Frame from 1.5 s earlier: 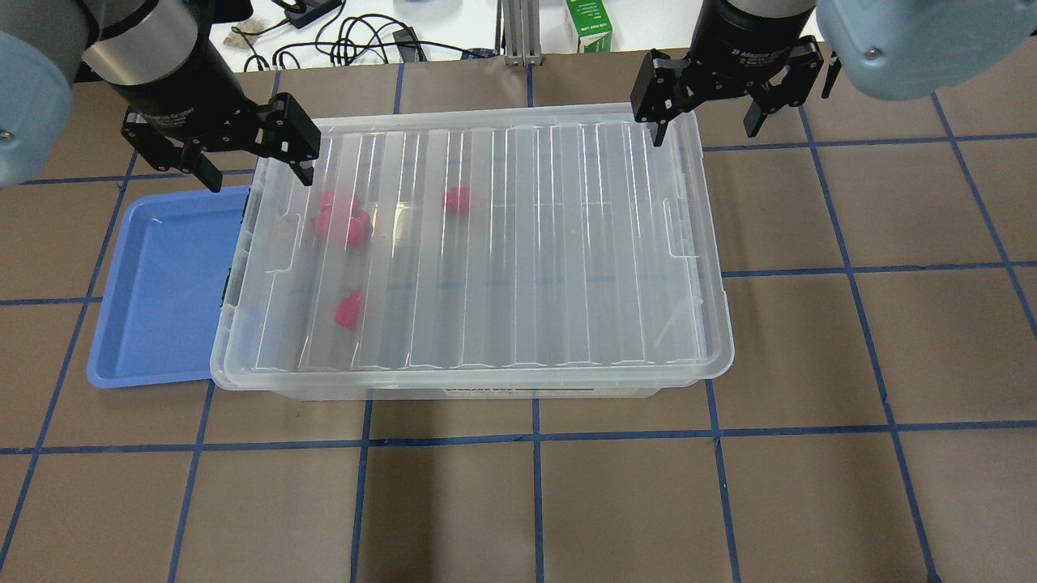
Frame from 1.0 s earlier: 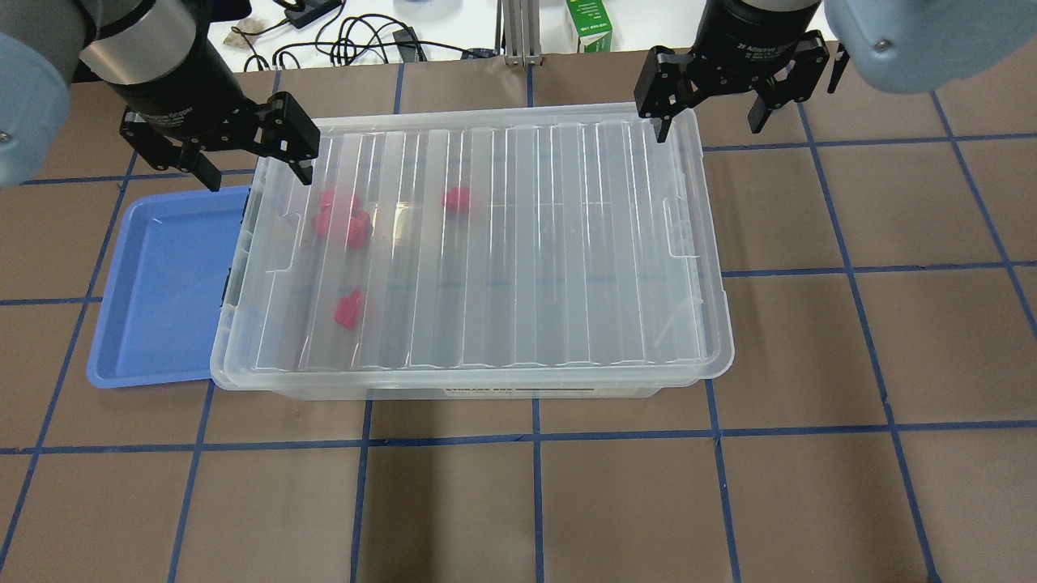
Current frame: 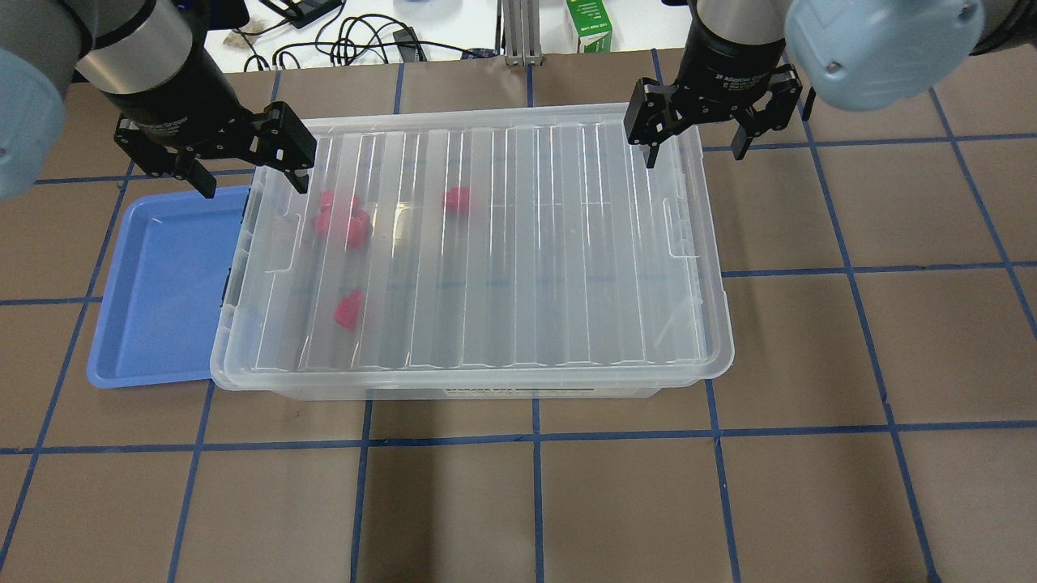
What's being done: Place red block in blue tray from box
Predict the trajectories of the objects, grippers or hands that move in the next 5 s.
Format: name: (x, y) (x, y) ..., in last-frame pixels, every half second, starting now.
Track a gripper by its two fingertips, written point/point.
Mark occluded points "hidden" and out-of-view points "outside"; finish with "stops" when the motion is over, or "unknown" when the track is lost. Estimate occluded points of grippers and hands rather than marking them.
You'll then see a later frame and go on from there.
robot's left gripper: (216, 190)/(301, 186) (218, 190)/(303, 186) (221, 191)/(306, 187) (223, 196)/(308, 193) (220, 210)/(305, 206) stops
robot's right gripper: (653, 158)/(733, 152) (651, 157)/(731, 151) (641, 159)/(721, 156) (648, 152)/(728, 151) (653, 150)/(732, 151) (649, 161)/(727, 161) (650, 161)/(728, 161) (650, 177)/(727, 176) (647, 204)/(723, 202) (697, 213)/(772, 207) (697, 243)/(767, 236)

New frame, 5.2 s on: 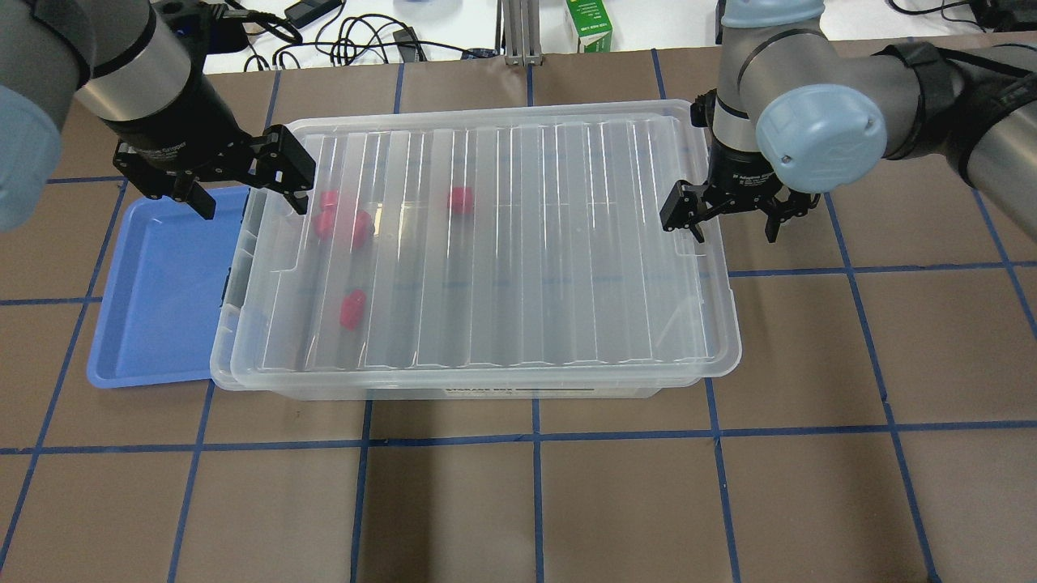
clear plastic box lid: (484, 238) (521, 237) (564, 238) (608, 238) (633, 239) stops
robot's left gripper: (216, 211)/(300, 206) (215, 211)/(300, 206) (216, 211)/(301, 206) (217, 211)/(302, 206) (216, 205)/(301, 199) (213, 202)/(297, 196) (251, 201)/(326, 195) (289, 254)/(354, 254) (307, 295)/(368, 296) (314, 315)/(373, 311) (316, 319)/(373, 315)
robot's right gripper: (704, 242)/(774, 235) (744, 233)/(815, 224) (781, 234)/(852, 224) (823, 235)/(894, 222) (853, 236)/(925, 221) (861, 226)/(936, 210) (884, 196)/(967, 180) (873, 145)/(963, 147) (845, 118)/(934, 126) (837, 119)/(926, 127) (821, 112)/(909, 119)

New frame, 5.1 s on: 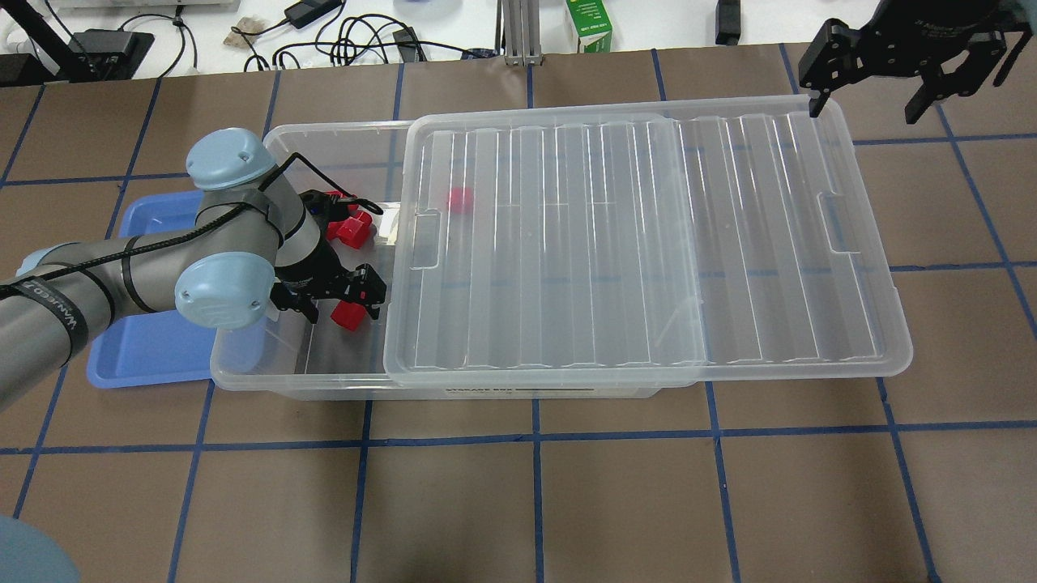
red block: (348, 309) (348, 309) (342, 307) (317, 270) (265, 228) (191, 221) (165, 244) (178, 267) (188, 283) stops
robot's left gripper: (318, 319)/(374, 315) (319, 326)/(371, 324) (338, 323)/(359, 323) (331, 293)/(352, 292) (270, 240)/(295, 238) (155, 237)/(180, 234) (166, 264)/(186, 262) (173, 290)/(193, 288) (141, 267)/(195, 262) (156, 198)/(222, 196) (255, 201)/(333, 207)
robot's right gripper: (817, 109)/(906, 116) (809, 103)/(896, 109) (726, 113)/(810, 110) (664, 183)/(756, 172) (665, 224)/(758, 212) (688, 167)/(782, 160) (701, 157)/(795, 153) (772, 148)/(864, 140) (904, 187)/(988, 180) (909, 228)/(986, 222) (889, 241)/(962, 237)

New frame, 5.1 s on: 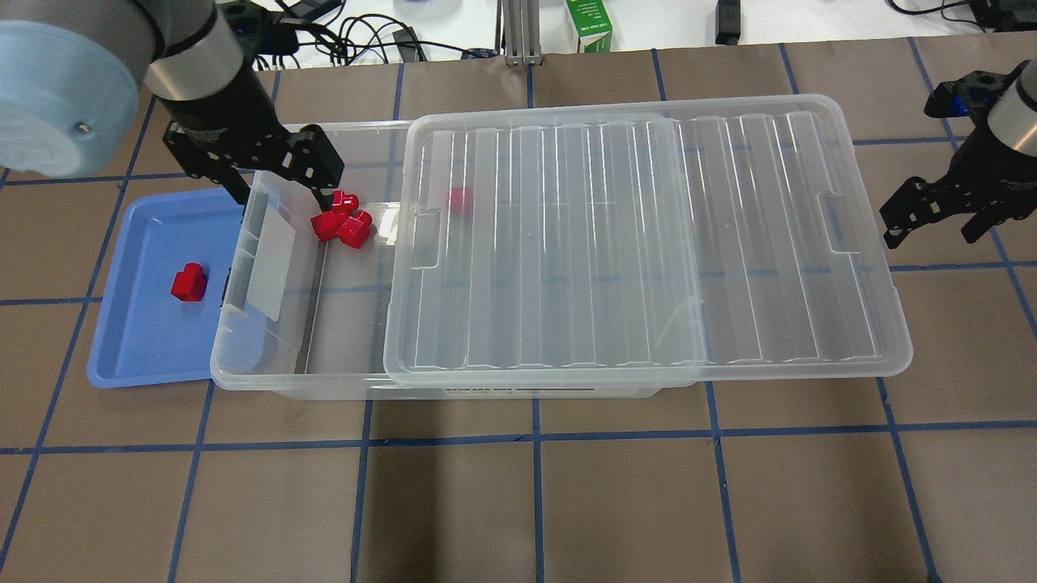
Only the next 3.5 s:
clear plastic box lid: (640, 236) (575, 237) (512, 238) (463, 241) stops
robot's left gripper: (272, 208)/(350, 214) (232, 205)/(313, 204) (206, 201)/(290, 199) (204, 201)/(288, 199) (203, 204)/(287, 201) stops
robot's right gripper: (884, 244)/(956, 241) (842, 240)/(910, 242) (754, 230)/(822, 232) (703, 225)/(771, 226) (711, 194)/(783, 194) (696, 136)/(785, 138) (675, 135)/(768, 137) (674, 136)/(768, 137)

